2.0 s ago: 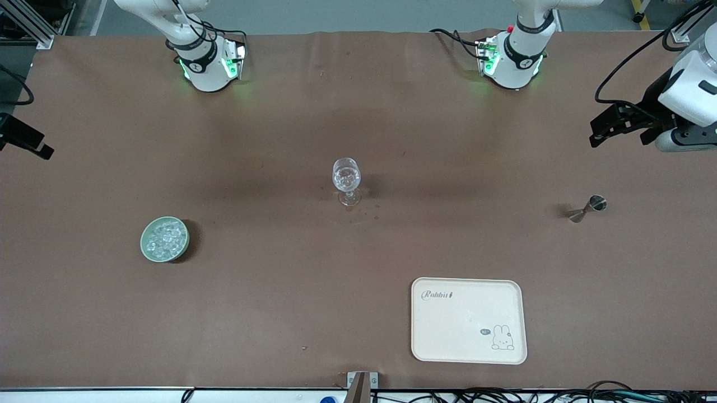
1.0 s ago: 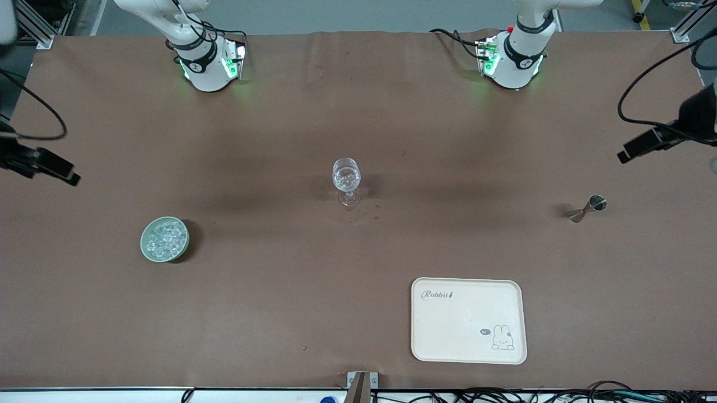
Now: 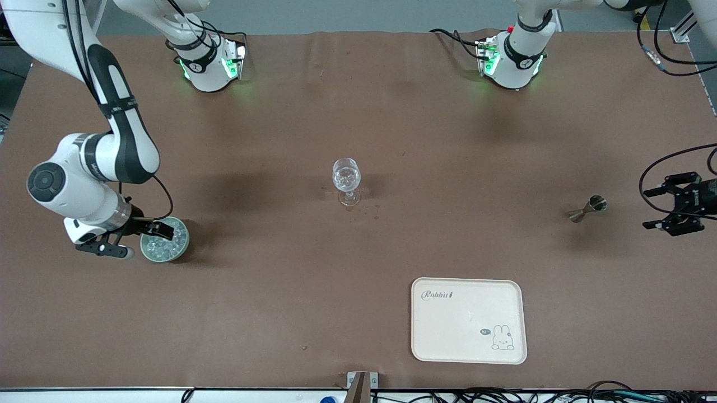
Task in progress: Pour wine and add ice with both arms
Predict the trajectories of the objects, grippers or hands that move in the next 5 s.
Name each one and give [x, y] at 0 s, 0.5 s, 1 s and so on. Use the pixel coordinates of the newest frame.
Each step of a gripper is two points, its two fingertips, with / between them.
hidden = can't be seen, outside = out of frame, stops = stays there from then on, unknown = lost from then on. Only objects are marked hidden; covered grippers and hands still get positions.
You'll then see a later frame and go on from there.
metal jigger: [588, 208] [588, 208] [588, 208] [588, 208] [588, 208] [589, 208] [597, 206] [596, 201] [551, 196] [475, 193] [427, 191]
clear ice cube: [171, 237] [171, 237] [171, 237] [171, 237] [171, 237] [171, 237] [167, 238] [134, 233] [73, 205] [20, 158] [30, 156]
robot's left gripper: [645, 225]/[646, 195] [631, 229]/[630, 200] [611, 230]/[606, 201] [595, 222]/[589, 195] [590, 223]/[582, 196] [585, 217]/[582, 208] [594, 209]/[591, 203] [597, 206]/[595, 199] [546, 202]/[545, 195] [468, 201]/[468, 193] [424, 201]/[424, 193]
robot's right gripper: [139, 231]/[168, 236] [149, 239]/[168, 241] [151, 240]/[170, 242] [154, 241]/[171, 242] [158, 240]/[172, 242] [163, 240]/[169, 241] [160, 239]/[166, 240] [128, 242]/[135, 243] [53, 212]/[62, 214] [7, 164]/[16, 166] [18, 163]/[28, 165]

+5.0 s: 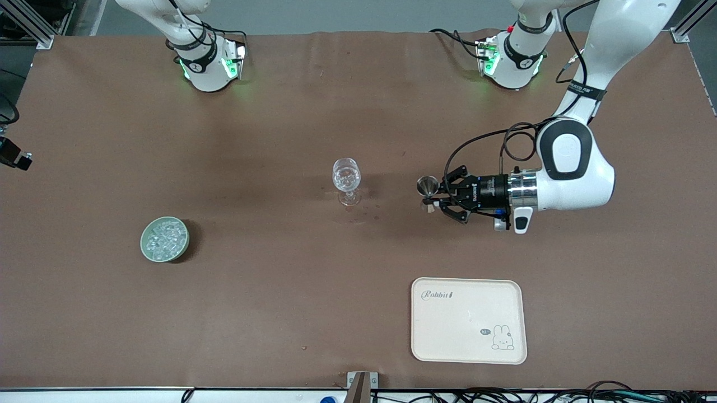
metal jigger: [427, 191] [398, 183] [378, 174] [368, 172] [362, 172] [361, 172] [356, 168] [366, 178] [416, 214] [481, 260] [507, 291]
clear ice cube: [30, 156] [31, 156] [31, 156] [31, 156] [31, 156] [31, 156] [31, 156] [42, 157] [99, 164] [213, 175] [305, 168]
robot's left gripper: [424, 201]/[424, 193] [398, 193]/[399, 186] [375, 185]/[377, 178] [370, 185]/[372, 179] [366, 187]/[368, 181] [367, 186]/[370, 180] [362, 181]/[364, 175] [368, 189]/[369, 182] [418, 227]/[418, 219] [482, 267]/[479, 259] [504, 299]/[500, 292]
robot's right gripper: [18, 163]/[28, 165] [20, 163]/[29, 165] [20, 163]/[29, 165] [20, 163]/[29, 165] [20, 163]/[29, 165] [20, 163]/[29, 165] [20, 163]/[29, 165] [26, 164]/[35, 165] [86, 172]/[94, 174] [202, 181]/[209, 185] [291, 174]/[298, 177]

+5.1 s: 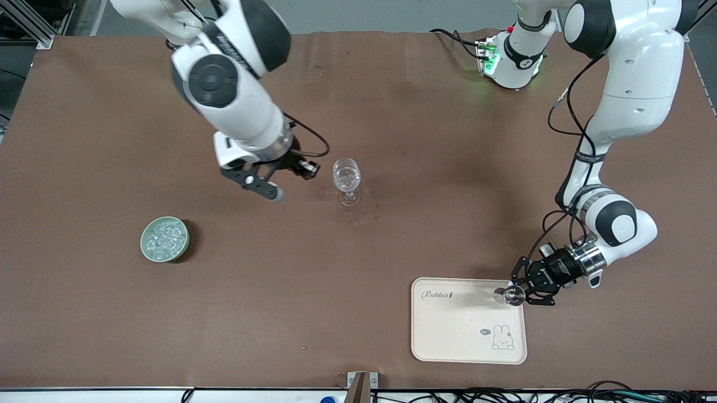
clear ice cube: [317, 167] [354, 168] [354, 174] [354, 176] [354, 176] [350, 177] stops
robot's left gripper: [506, 302]/[502, 295] [510, 310]/[505, 304] [508, 312]/[503, 306] [508, 314]/[503, 308] [516, 320]/[499, 300] [532, 319]/[507, 293] [546, 310]/[524, 282] [568, 292]/[562, 261] [613, 311]/[607, 280] [647, 272]/[673, 256] [636, 199]/[681, 196]
robot's right gripper: [300, 172]/[307, 175] [332, 168]/[339, 170] [337, 170]/[343, 173] [336, 170]/[342, 173] [335, 171]/[343, 174] [329, 172]/[344, 179] [264, 173]/[299, 186] [119, 181]/[159, 196] [13, 172]/[59, 181] [12, 166]/[58, 172] [18, 167]/[64, 172]

